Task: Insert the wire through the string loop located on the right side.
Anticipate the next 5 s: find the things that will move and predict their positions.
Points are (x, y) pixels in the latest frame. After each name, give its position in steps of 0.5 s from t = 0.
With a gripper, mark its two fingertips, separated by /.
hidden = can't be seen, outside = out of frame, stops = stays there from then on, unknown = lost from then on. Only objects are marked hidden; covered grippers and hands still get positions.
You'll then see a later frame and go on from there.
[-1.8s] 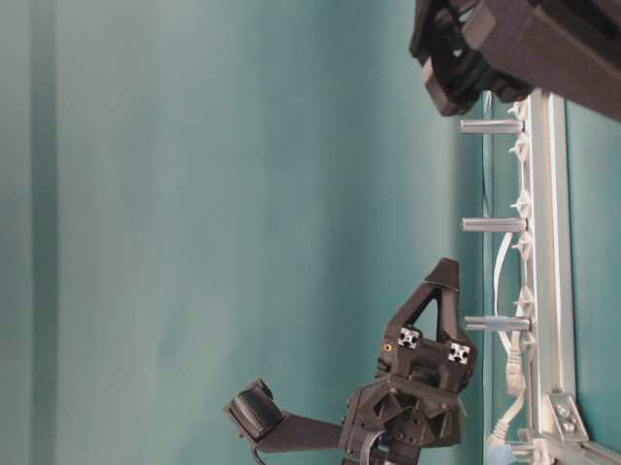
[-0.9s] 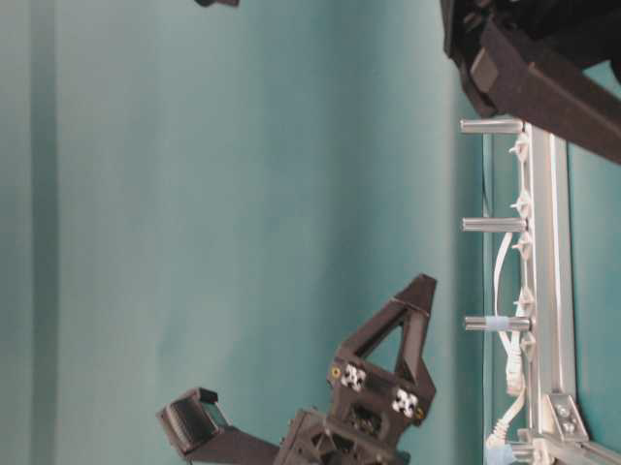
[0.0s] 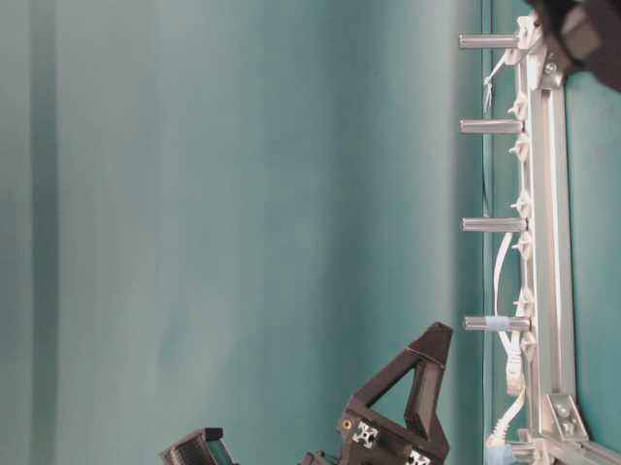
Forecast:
left gripper: (441, 324)/(447, 326) (436, 325)/(441, 328) (439, 327)/(445, 330) (441, 327)/(447, 331) (442, 327)/(448, 331) (440, 329)/(446, 333) (437, 330)/(445, 334) (437, 332)/(445, 336) (441, 335)/(450, 340) (453, 341)/(462, 347) (451, 338)/(460, 344)

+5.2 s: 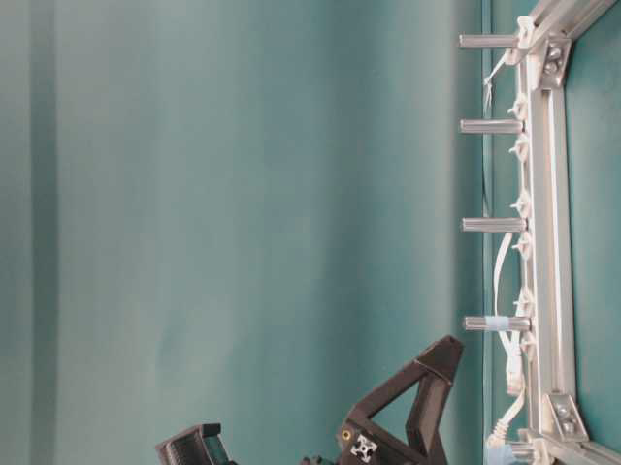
left gripper: (449, 336)/(459, 342) (447, 334)/(456, 339) (443, 331)/(453, 336) (443, 331)/(453, 336) (440, 328)/(450, 334) (434, 322)/(443, 328) (427, 316)/(436, 322) (423, 312)/(432, 317) (427, 311)/(439, 317) (434, 313)/(448, 319) (481, 261)/(506, 263)

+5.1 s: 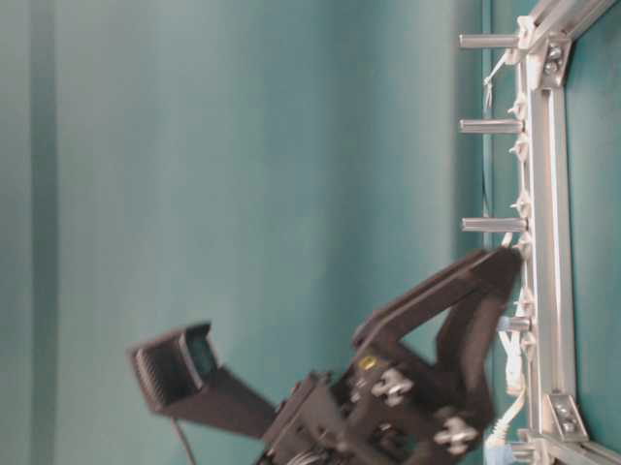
left gripper: (490, 250)/(517, 252) (597, 194)/(619, 200) (615, 145)/(619, 151) (619, 87)/(619, 89) outside outside outside outside outside outside outside

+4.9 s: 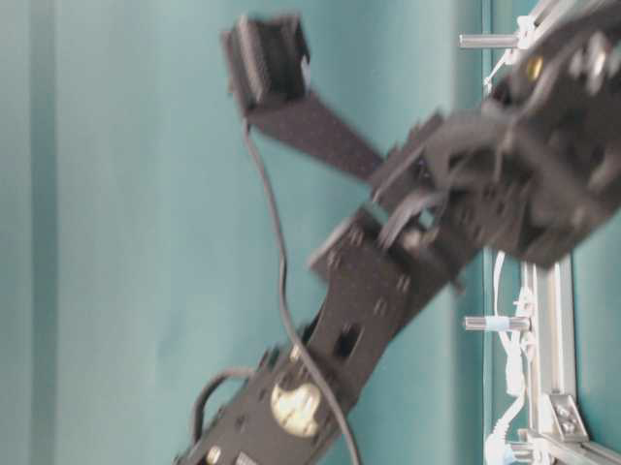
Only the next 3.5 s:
left gripper: outside (619, 185)/(619, 190) (619, 341)/(619, 358) outside outside outside outside outside

